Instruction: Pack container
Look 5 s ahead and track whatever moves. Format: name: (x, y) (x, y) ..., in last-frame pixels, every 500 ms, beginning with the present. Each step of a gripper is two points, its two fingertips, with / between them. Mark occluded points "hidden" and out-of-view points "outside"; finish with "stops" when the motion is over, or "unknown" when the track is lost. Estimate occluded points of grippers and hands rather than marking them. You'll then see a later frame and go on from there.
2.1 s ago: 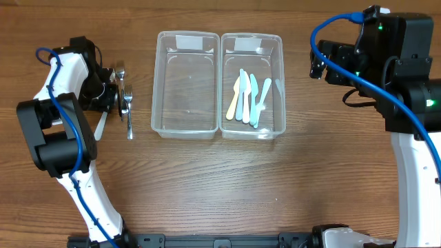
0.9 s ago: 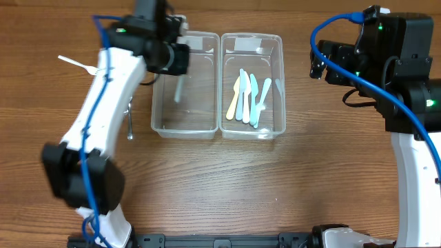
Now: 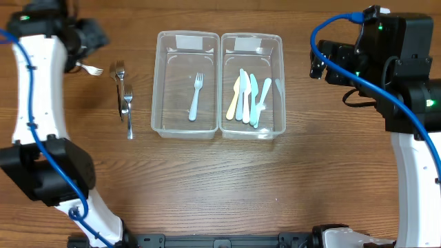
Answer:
white plastic fork: (81, 65) (81, 65) (81, 65) (81, 65) (81, 65) hidden hidden hidden (72, 75) (74, 74) (110, 68)
robot's left gripper: (75, 61)/(98, 42) (77, 82)/(86, 57) (73, 60)/(80, 30) (78, 58)/(84, 29) (89, 63)/(95, 40) (103, 93)/(110, 71) (97, 121)/(115, 103) (74, 103)/(96, 85) (73, 85)/(80, 79) (81, 86)/(81, 86) (92, 50)/(92, 50)

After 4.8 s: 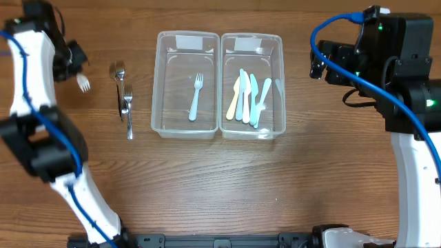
white plastic fork: (76, 69) (161, 68) (180, 86) (181, 90) stops
small silver fork: (122, 87) hidden hidden (122, 87) (122, 87) (122, 87) (122, 87) (122, 87) (125, 86) (130, 85) (135, 84)
long silver fork: (129, 112) (129, 112) hidden (129, 112) (131, 115) (134, 120) (134, 120) (134, 120) (134, 120) (135, 120) (138, 120)
robot's left gripper: (79, 73)/(79, 73) (162, 61)/(162, 61) (176, 83)/(195, 83) (101, 70)/(125, 62) (115, 94)/(124, 90) (116, 91)/(126, 87) (116, 91)/(126, 87) (107, 92)/(119, 88) (103, 92)/(117, 88) (106, 92)/(121, 87) (120, 85)/(120, 85)

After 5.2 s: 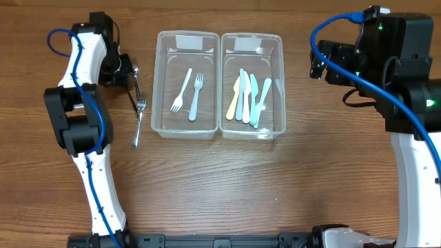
dark-handled metal fork: (128, 92) (130, 98) (125, 88) (121, 73) stops
robot's left gripper: (126, 84)/(126, 84) (128, 92)/(128, 92) (114, 64)/(114, 64) (151, 60)/(151, 60) (111, 70)/(128, 65) (122, 79)/(136, 74) (126, 69)/(138, 64) (130, 69)/(142, 64) (129, 71)/(140, 67) (132, 73)/(136, 72) (133, 79)/(134, 79)

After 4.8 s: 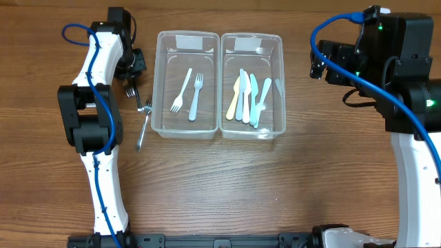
small silver fork: (135, 85) (134, 68) (132, 62) hidden hidden hidden hidden (189, 90) stops
robot's left gripper: (132, 76)/(136, 75) (134, 81)/(134, 81) (131, 78)/(131, 78) (134, 52)/(135, 52) (193, 90)/(193, 90) (193, 99)/(194, 99) (173, 97)/(180, 97) (108, 63)/(138, 55) (108, 89)/(129, 85) (116, 91)/(123, 90) (120, 96)/(122, 95)

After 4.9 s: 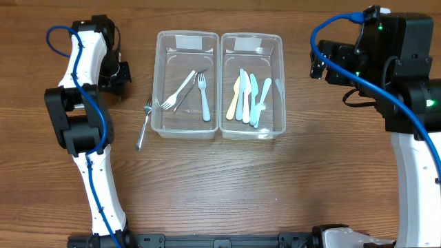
dark-handled metal fork: (119, 73) (119, 75) (119, 76) (117, 73) (117, 79) (118, 55) hidden hidden (210, 90) stops
robot's left gripper: (120, 94)/(121, 93) (119, 97)/(122, 96) (109, 94)/(129, 90) (116, 90)/(116, 90) (116, 96)/(116, 96) (118, 68)/(118, 68) (181, 76)/(181, 76) (197, 90)/(197, 90) (184, 98)/(194, 100) (136, 89)/(152, 90) (128, 87)/(144, 87)

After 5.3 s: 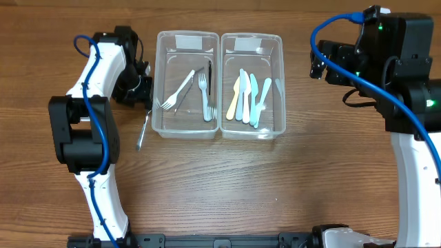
long silver fork: (144, 124) (144, 125) (139, 124) (133, 123) (131, 115) (130, 98) (132, 97) (155, 66) (181, 79) (201, 90) (199, 90)
robot's left gripper: (136, 106)/(151, 106) (139, 113)/(154, 114) (129, 113)/(144, 112) (126, 116)/(137, 113) (130, 115)/(132, 114) (132, 111)/(132, 111) (133, 108)/(133, 108) (158, 85)/(158, 85) (188, 92)/(188, 92) (181, 100)/(197, 99) (127, 71)/(145, 69)

